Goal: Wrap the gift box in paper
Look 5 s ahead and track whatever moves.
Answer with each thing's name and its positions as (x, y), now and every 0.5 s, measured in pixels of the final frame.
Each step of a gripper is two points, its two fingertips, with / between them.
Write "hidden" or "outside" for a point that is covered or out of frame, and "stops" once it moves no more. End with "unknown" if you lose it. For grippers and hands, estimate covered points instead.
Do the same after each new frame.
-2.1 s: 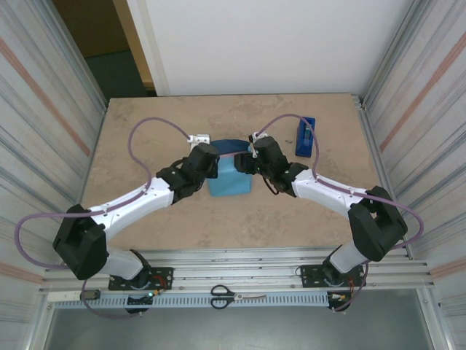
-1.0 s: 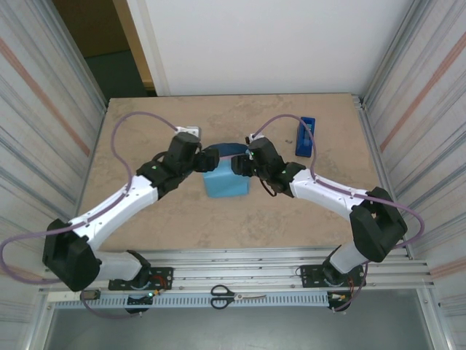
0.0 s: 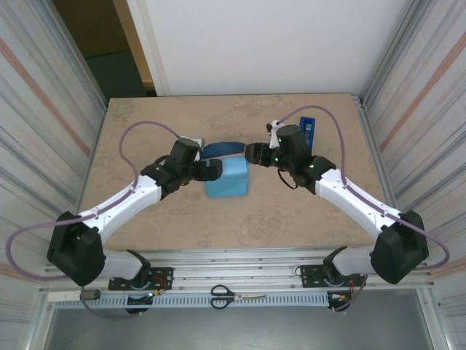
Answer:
robot's left gripper: (194, 165)/(218, 166) (197, 163)/(218, 164) (200, 164)/(219, 165) (201, 163)/(219, 164) (203, 163)/(220, 165) (203, 162)/(220, 164) (203, 162)/(220, 164) (203, 162)/(220, 165) (201, 163)/(217, 164) (193, 161)/(213, 162) (222, 159)/(222, 160)
robot's right gripper: (248, 149)/(262, 149) (256, 150)/(262, 152) (245, 153)/(252, 155) (241, 159)/(247, 161) (244, 157)/(251, 160) (247, 149)/(253, 152) (242, 151)/(250, 155) (239, 158)/(247, 161) (235, 162)/(242, 164) stops

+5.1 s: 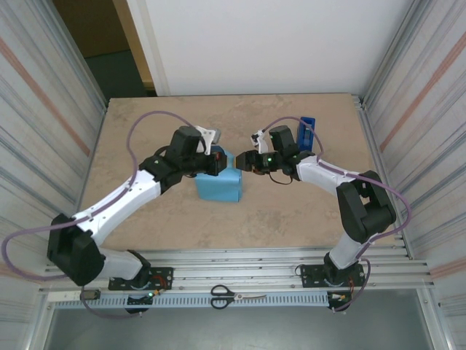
robot's right gripper: (233, 165)/(240, 167) (233, 165)/(240, 167) (233, 164)/(241, 165) (231, 157)/(235, 152) (231, 159)/(233, 154) (230, 159)/(230, 156) (229, 159)/(229, 158) (224, 153)/(224, 153) (224, 152)/(225, 147) (237, 160)/(246, 154) (232, 165)/(240, 162)

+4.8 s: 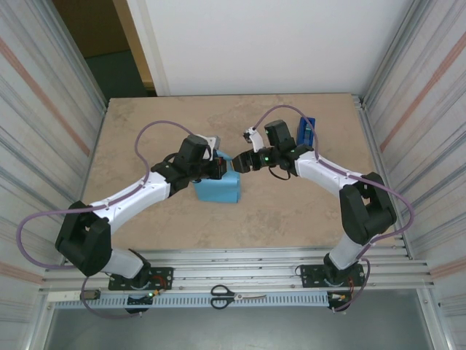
robot's left gripper: (225, 165)/(225, 165) (221, 160)/(224, 160) (174, 160)/(180, 157) (185, 166)/(190, 163) (192, 168)/(198, 165) (194, 169)/(201, 167) stops
robot's right gripper: (231, 164)/(241, 159) (232, 165)/(239, 162) (231, 165)/(239, 162) (231, 165)/(239, 162) (231, 165)/(239, 162) (231, 166)/(239, 162) (231, 165)/(240, 161) (225, 164)/(235, 158) (210, 151)/(219, 140) (200, 151)/(205, 142) (204, 156)/(205, 153)

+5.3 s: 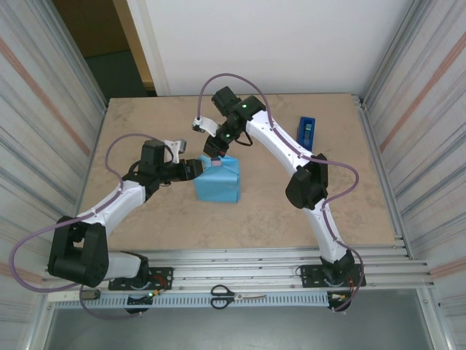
robot's left gripper: (196, 168)/(204, 167) (196, 169)/(204, 168) (196, 169)/(204, 168) (196, 169)/(204, 168) (196, 171)/(204, 170) (189, 174)/(198, 172) (187, 170)/(200, 163) (196, 174)/(209, 169) (198, 172)/(209, 169) (200, 175)/(211, 171) (199, 178)/(211, 173)
robot's right gripper: (205, 154)/(205, 154) (212, 139)/(220, 132) (215, 141)/(224, 138) (211, 156)/(217, 152) (213, 165)/(219, 159) (215, 166)/(219, 160) (216, 169)/(220, 162) (216, 170)/(220, 163) (232, 148)/(247, 144) (230, 163)/(246, 172) (227, 169)/(246, 180)

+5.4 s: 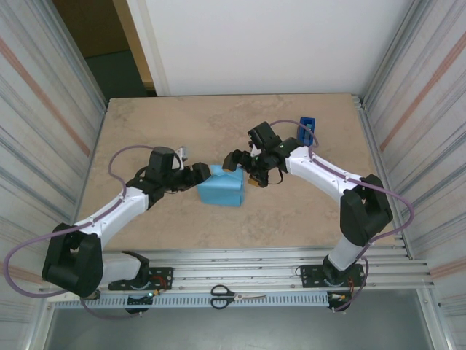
robot's right gripper: (226, 170)/(247, 180) (227, 174)/(247, 180) (227, 175)/(245, 175) (227, 177)/(245, 176) (225, 173)/(247, 174) (223, 178)/(245, 181) (223, 178)/(244, 180) (225, 177)/(242, 177) (224, 175)/(243, 176) (224, 175)/(243, 176) (226, 163)/(246, 166)

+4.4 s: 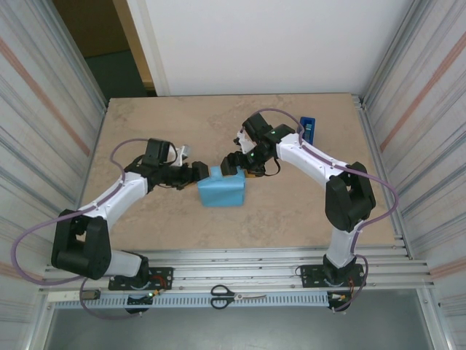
robot's right gripper: (224, 175)/(243, 176) (225, 168)/(245, 170) (224, 169)/(245, 172) (225, 173)/(244, 175) (224, 172)/(245, 174) (277, 132)/(298, 139) (308, 133)/(312, 139) (307, 136)/(310, 141) stops

